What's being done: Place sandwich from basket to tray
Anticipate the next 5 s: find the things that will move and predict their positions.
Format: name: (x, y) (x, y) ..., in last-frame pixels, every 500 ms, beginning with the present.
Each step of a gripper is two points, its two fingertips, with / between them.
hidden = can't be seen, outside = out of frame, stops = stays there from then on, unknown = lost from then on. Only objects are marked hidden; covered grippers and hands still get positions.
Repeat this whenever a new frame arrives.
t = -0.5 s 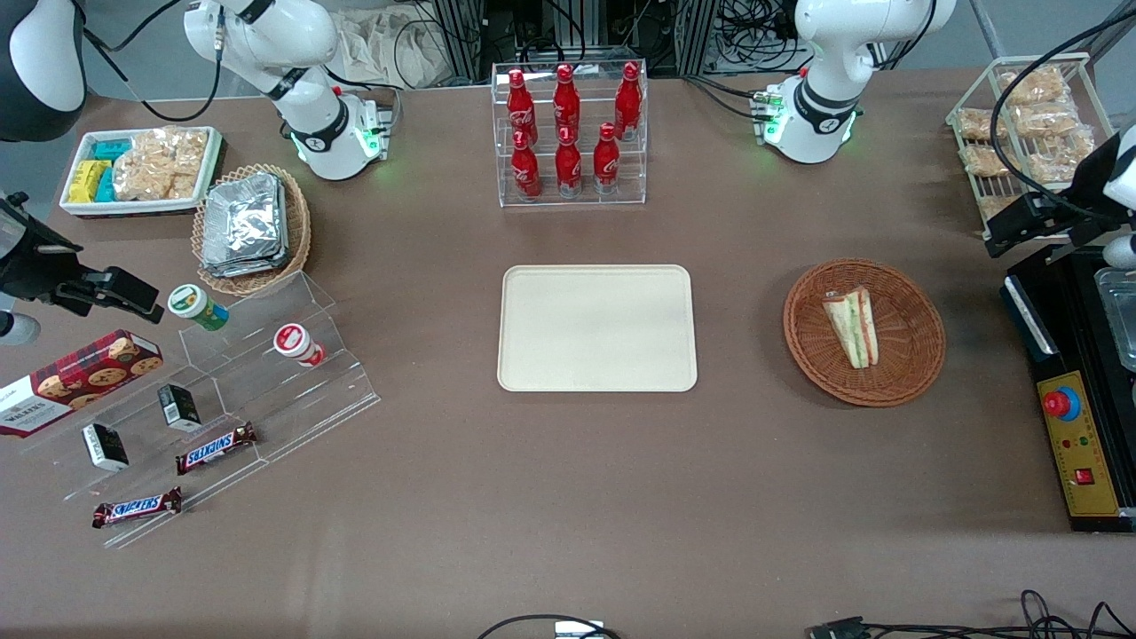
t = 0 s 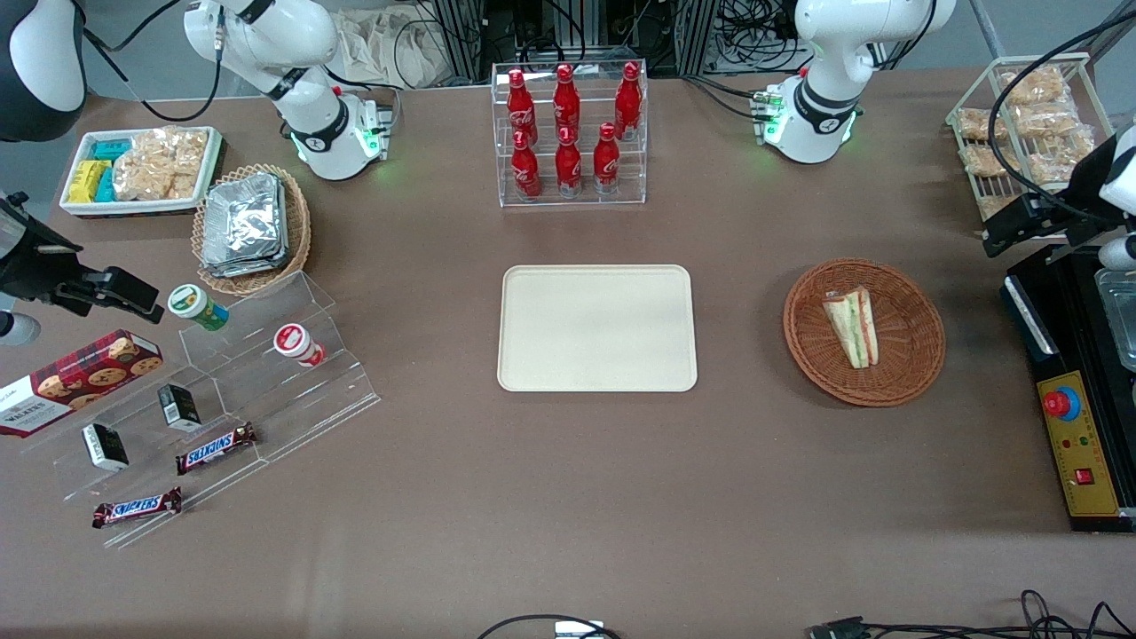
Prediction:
wrapped triangular sandwich: (854, 327) (854, 327) (854, 327) (854, 327) (854, 327) (859, 323) (916, 283) (958, 238) (873, 241) (704, 268) (673, 303)
gripper: (990, 250)/(1066, 239) (946, 251)/(1012, 240) (883, 285)/(936, 276) (850, 316)/(898, 307) (829, 326)/(873, 318) (841, 328)/(860, 325) (906, 273)/(918, 272) (988, 220)/(1004, 219) (838, 221)/(850, 221) (692, 251)/(703, 251) (665, 296)/(674, 296)

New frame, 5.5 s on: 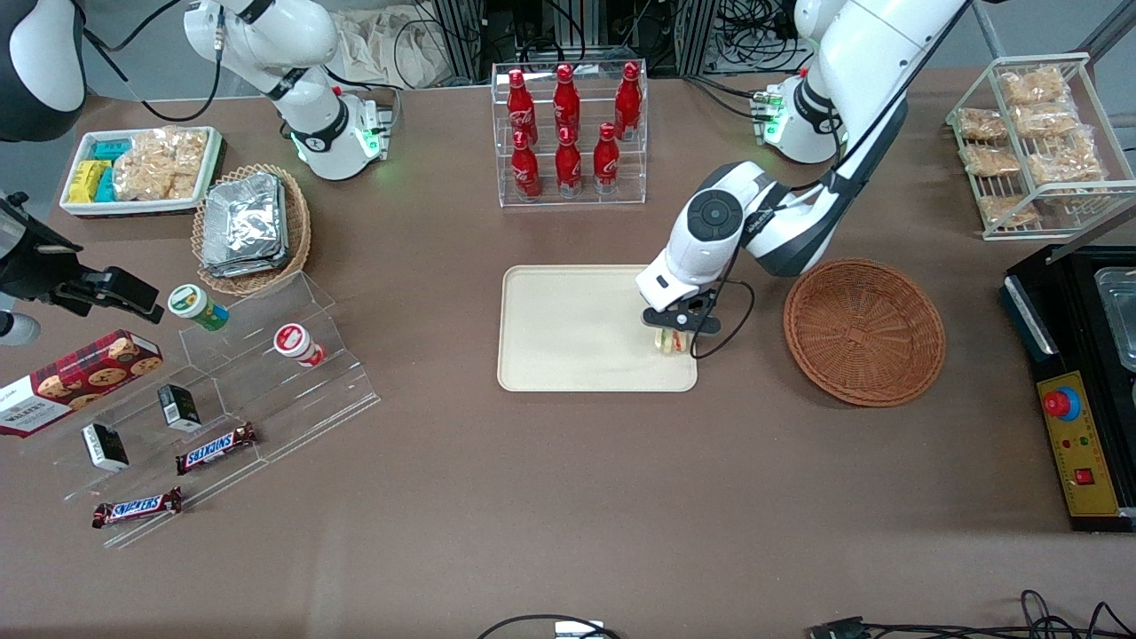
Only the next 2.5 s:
gripper: (667, 309)/(675, 310) (662, 315)/(671, 316) (653, 317)/(684, 319) (672, 317)/(722, 317) (755, 290)/(821, 288) (924, 267)/(995, 261)

